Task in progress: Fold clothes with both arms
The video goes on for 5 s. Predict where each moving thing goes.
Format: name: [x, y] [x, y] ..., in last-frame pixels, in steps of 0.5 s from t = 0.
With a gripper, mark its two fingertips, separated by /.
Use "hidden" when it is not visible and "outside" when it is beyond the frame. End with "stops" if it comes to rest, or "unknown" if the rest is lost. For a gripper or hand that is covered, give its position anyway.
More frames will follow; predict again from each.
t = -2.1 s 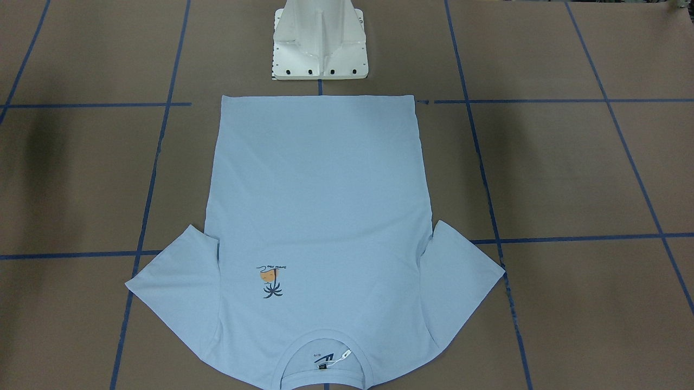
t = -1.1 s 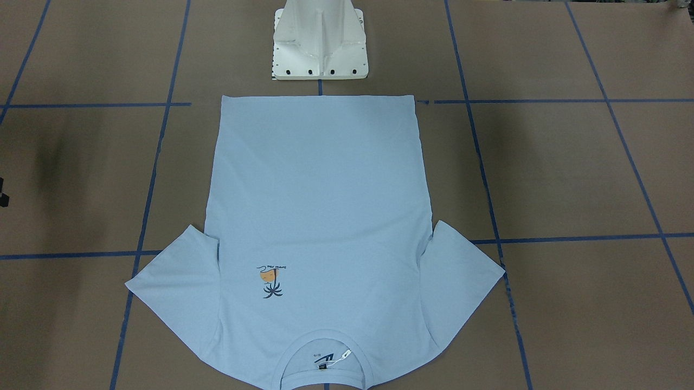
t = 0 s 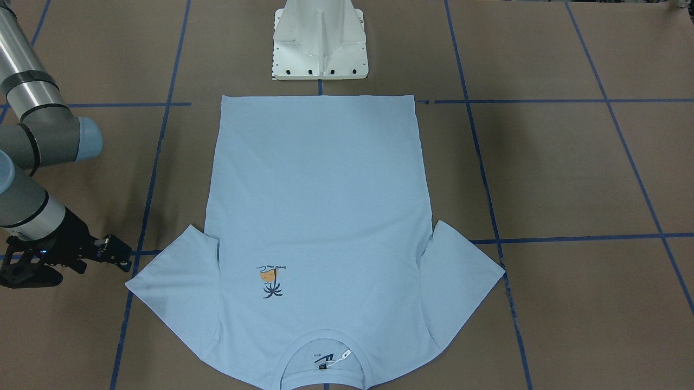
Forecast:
robot's left gripper: outside outside outside outside outside outside outside outside [684, 195]/[643, 182] [639, 207]/[601, 195] [582, 238]/[545, 232]
robot's right gripper: [128, 268]/[87, 270] [142, 275]/[102, 277] [140, 281]/[112, 282] [142, 284]/[117, 285] [137, 286]/[136, 286] [194, 282]/[194, 282] [246, 291]/[246, 291] [281, 284]/[261, 284] [285, 265]/[243, 267] [250, 268]/[207, 271] [215, 257]/[173, 261]

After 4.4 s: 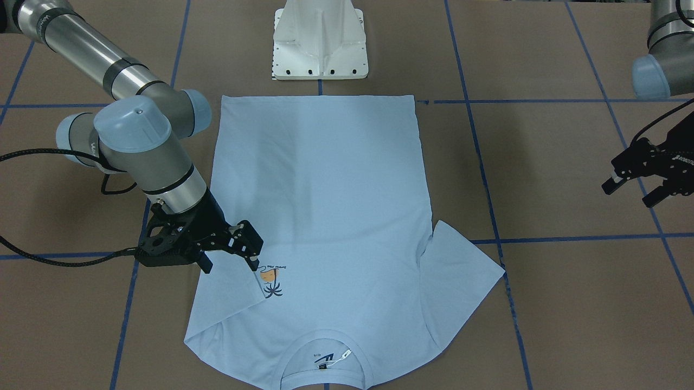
robot's left gripper: [643, 204]/[604, 192] [594, 231]/[557, 223] [550, 258]/[517, 255] [528, 267]/[498, 266] [511, 268]/[483, 267] [508, 268]/[483, 267] [507, 268]/[485, 268] [507, 269]/[486, 269] [491, 272]/[491, 272] [469, 278]/[468, 278] [415, 269]/[414, 269]
robot's right gripper: [255, 268]/[212, 270] [221, 262]/[179, 265] [194, 237]/[153, 241] [189, 235]/[148, 239] [189, 237]/[148, 240] [189, 237]/[148, 240] [193, 238]/[152, 241] [193, 238]/[152, 241] [190, 238]/[150, 241] stops

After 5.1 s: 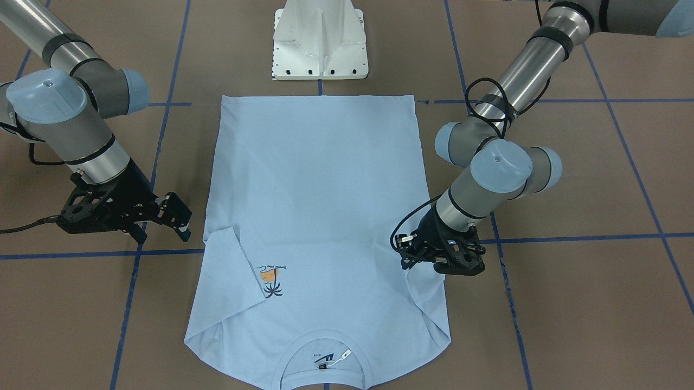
robot's left gripper: [407, 267]/[406, 267] [397, 278]/[396, 278] [396, 277]/[378, 276] [415, 234]/[383, 226] [412, 201]/[382, 190] [406, 181]/[378, 171] [406, 172]/[379, 162] [405, 169]/[378, 159] [407, 169]/[380, 160] [407, 167]/[381, 158] [398, 148]/[371, 143]
robot's right gripper: [187, 239]/[147, 242] [185, 240]/[145, 242] [194, 236]/[155, 239] [235, 198]/[199, 199] [260, 136]/[229, 135] [253, 114]/[225, 108] [245, 100]/[220, 92] [239, 99]/[217, 91] [232, 100]/[220, 96] [224, 99]/[223, 99] [225, 95]/[225, 95]

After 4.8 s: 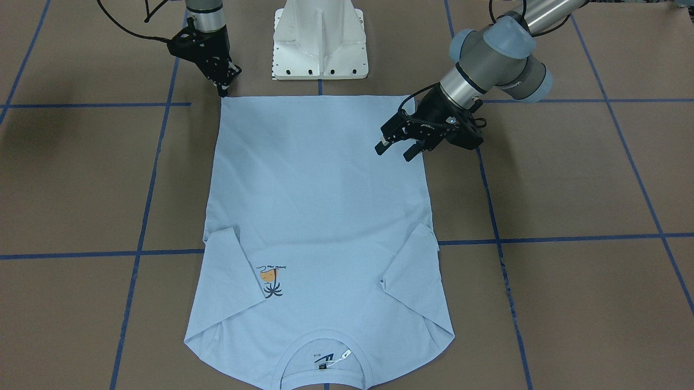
light blue T-shirt: [320, 245] [320, 245] [320, 245] [320, 245] [320, 245] [320, 245] [320, 237] [321, 226] [321, 222] [322, 231] [323, 242]
robot's left gripper: [403, 160]/[377, 153] [391, 117]/[362, 116] [404, 94]/[378, 99] [412, 92]/[390, 99] [415, 94]/[395, 100] [412, 97]/[398, 101] [402, 96]/[402, 96] [397, 73]/[396, 73] [393, 59]/[393, 59] [392, 83]/[391, 83] [406, 152]/[405, 152]
robot's right gripper: [224, 97]/[224, 97] [225, 93]/[225, 93] [225, 92]/[225, 92] [225, 92]/[225, 92] [225, 92]/[225, 92] [225, 92]/[225, 92] [225, 92]/[225, 92] [219, 78]/[219, 78] [216, 73]/[216, 73] [221, 111]/[221, 111] [210, 179]/[210, 179]

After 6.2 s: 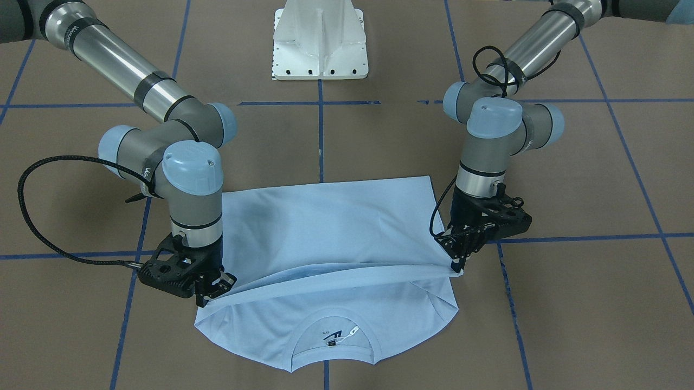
light blue T-shirt: [327, 269] [326, 272] [325, 276] [324, 279] [324, 280] [324, 280] [324, 280] [324, 280] [324, 280] [317, 268] [299, 243]
robot's left gripper: [457, 270]/[456, 270] [455, 281]/[455, 281] [457, 282]/[457, 282] [458, 284]/[454, 285] [457, 282]/[439, 286] [444, 275]/[429, 278] [443, 275]/[429, 277] [445, 275]/[430, 277] [447, 274]/[432, 277] [448, 274]/[433, 277] [421, 260]/[405, 260]
robot's right gripper: [203, 303]/[203, 303] [201, 316]/[201, 316] [182, 329]/[182, 329] [185, 328]/[184, 328] [208, 310]/[191, 307] [219, 235]/[199, 231] [217, 216]/[196, 210] [221, 215]/[200, 209] [218, 215]/[202, 210] [213, 211]/[212, 211] [203, 157]/[202, 157]

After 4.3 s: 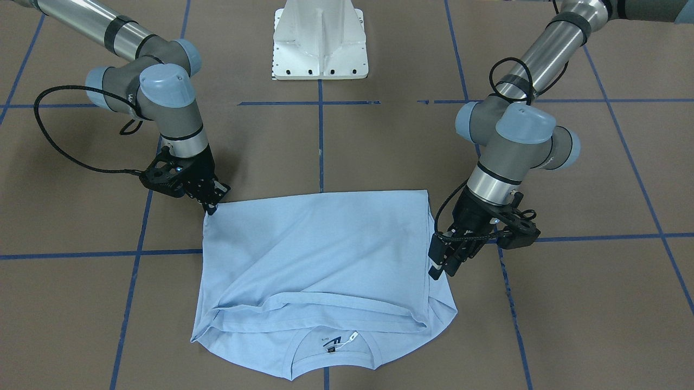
light blue T-shirt: [324, 280] [307, 254] [290, 228] [272, 184] [273, 170] [274, 158] [274, 158] [274, 158] [274, 158] [288, 178] [302, 198]
robot's left gripper: [448, 274]/[433, 277] [439, 271]/[424, 273] [411, 244]/[386, 243] [394, 213]/[370, 212] [392, 181]/[367, 184] [386, 155]/[359, 163] [386, 146]/[363, 156] [385, 151]/[367, 159] [383, 159]/[377, 162] [396, 180]/[396, 180] [413, 237]/[413, 237]
robot's right gripper: [212, 213]/[211, 213] [206, 190]/[205, 190] [210, 129]/[209, 129] [229, 78]/[228, 78] [237, 49]/[236, 49] [247, 62]/[221, 55] [258, 90]/[227, 82] [259, 94]/[228, 87] stops

